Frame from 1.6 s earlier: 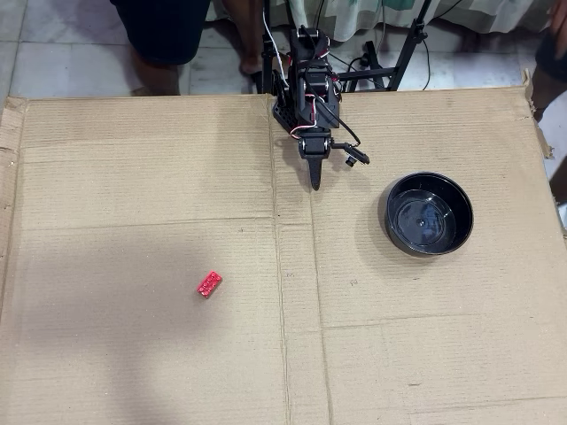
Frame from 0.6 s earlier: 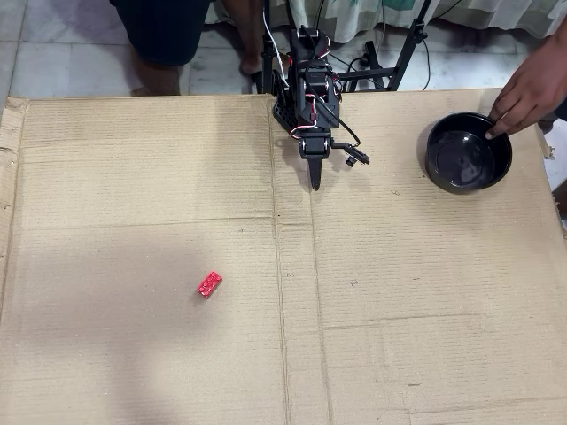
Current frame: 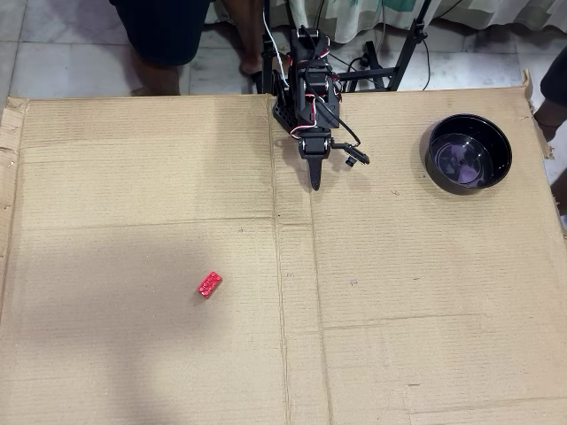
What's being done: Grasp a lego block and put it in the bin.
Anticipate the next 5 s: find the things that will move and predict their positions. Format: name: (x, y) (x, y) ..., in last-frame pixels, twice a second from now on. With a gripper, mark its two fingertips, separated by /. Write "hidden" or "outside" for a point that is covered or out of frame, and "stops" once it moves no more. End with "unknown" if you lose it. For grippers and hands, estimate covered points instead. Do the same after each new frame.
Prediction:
red lego block: (209, 284) (209, 284) (209, 284) (209, 284) (209, 284) (209, 284) (209, 284) (208, 284) (206, 285) (214, 282) (260, 269)
gripper: (315, 191)/(315, 191) (315, 191)/(315, 191) (315, 191)/(315, 191) (319, 186)/(319, 186) (323, 198)/(303, 201) (289, 238)/(257, 235) (237, 275)/(206, 267) (211, 294)/(180, 284) (209, 292)/(181, 282) (209, 292)/(200, 289) (230, 300)/(221, 297)

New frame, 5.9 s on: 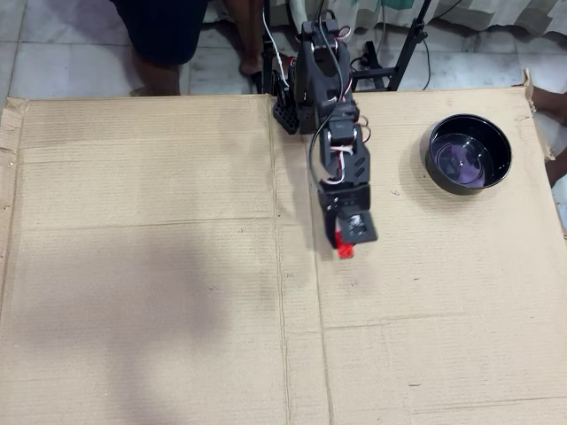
red lego block: (344, 244) (400, 189) (439, 139) (464, 100) (476, 105) (471, 117) (466, 129) (462, 139) stops
gripper: (350, 249)/(340, 251) (406, 193)/(398, 198) (443, 143)/(438, 150) (465, 99)/(463, 107) (483, 110)/(480, 118) (487, 120)/(481, 138) (457, 173)/(444, 188) (393, 201)/(374, 209) (331, 206)/(310, 208) (314, 199)/(313, 199) (310, 194)/(310, 194)

